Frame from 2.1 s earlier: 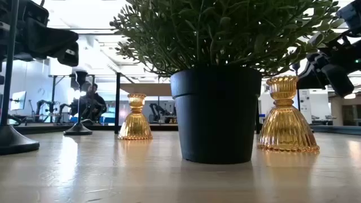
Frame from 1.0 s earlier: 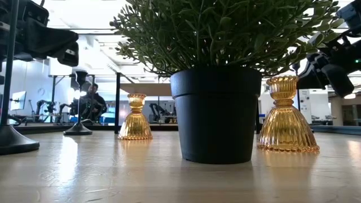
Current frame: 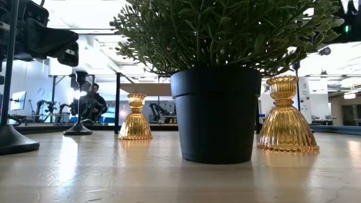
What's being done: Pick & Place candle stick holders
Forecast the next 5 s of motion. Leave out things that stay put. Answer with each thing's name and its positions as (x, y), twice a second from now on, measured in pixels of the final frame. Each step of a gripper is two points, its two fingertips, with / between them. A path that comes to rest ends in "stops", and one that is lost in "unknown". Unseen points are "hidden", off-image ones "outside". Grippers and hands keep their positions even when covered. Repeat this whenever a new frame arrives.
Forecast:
short black candlestick holder: (298, 100) (298, 100) (298, 100) (298, 100) (298, 100) (298, 100) (298, 100) (298, 100) (298, 100) (296, 94) (293, 86)
left gripper: (78, 36)/(76, 38) (78, 36)/(76, 38) (78, 36)/(77, 38) (82, 39)/(80, 41) (85, 42)/(83, 44) (88, 45)/(86, 47) (89, 47)/(88, 49) stops
right gripper: (293, 34)/(302, 39) (292, 29)/(305, 35) (291, 29)/(308, 34) (294, 47)/(310, 51) (297, 65)/(311, 67) (295, 77)/(311, 79) (288, 79)/(307, 84) (284, 83)/(302, 87) (288, 88)/(297, 92) (290, 82)/(293, 84) (287, 70)/(291, 72)

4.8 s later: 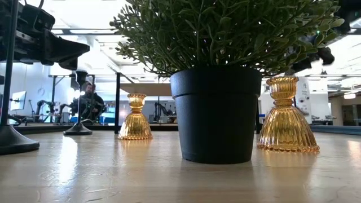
left gripper: (90, 47)/(88, 50) (90, 47)/(88, 50) (90, 42)/(88, 45) (90, 42)/(88, 45) (90, 43)/(89, 46) (91, 44)/(89, 46) (92, 45)/(90, 47) (92, 45)/(90, 47) (92, 43)/(90, 45) (92, 37)/(90, 40) outside

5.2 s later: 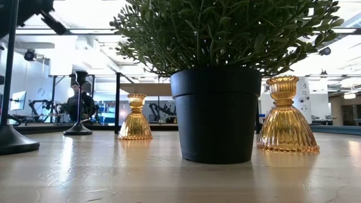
tall black candlestick holder: (10, 79) (10, 79) (10, 79) (10, 79) (10, 79) (10, 79) (10, 79) (10, 79) (11, 78) (31, 67) (118, 41)
left gripper: outside outside outside outside outside (29, 14)/(3, 23) (22, 18)/(2, 34) (26, 39)/(4, 44) (38, 35)/(15, 41) (58, 26)/(45, 31) (112, 3)/(104, 3)

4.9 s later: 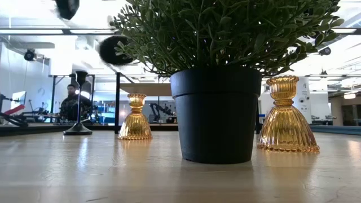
tall black candlestick holder: (116, 39) (125, 45) (133, 50) (142, 55) (148, 60) (148, 60) (146, 60) stops
left gripper: (110, 0)/(102, 0) (122, 14)/(114, 14) (134, 27)/(127, 27) (146, 41)/(139, 41) (151, 46)/(146, 46) (151, 46)/(146, 46) (149, 46)/(143, 46) (150, 45)/(140, 46) (152, 44)/(135, 46) (147, 40)/(128, 43) (135, 15)/(117, 20)

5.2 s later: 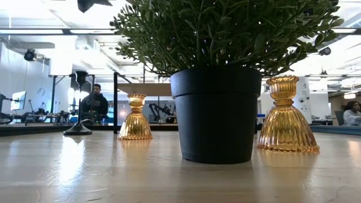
left gripper: (130, 0)/(112, 5) outside outside outside outside outside outside outside outside outside (34, 55)/(11, 54)

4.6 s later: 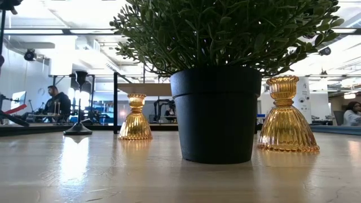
left gripper: outside (34, 55)/(11, 54) (99, 21)/(77, 29) outside outside outside outside outside outside outside outside

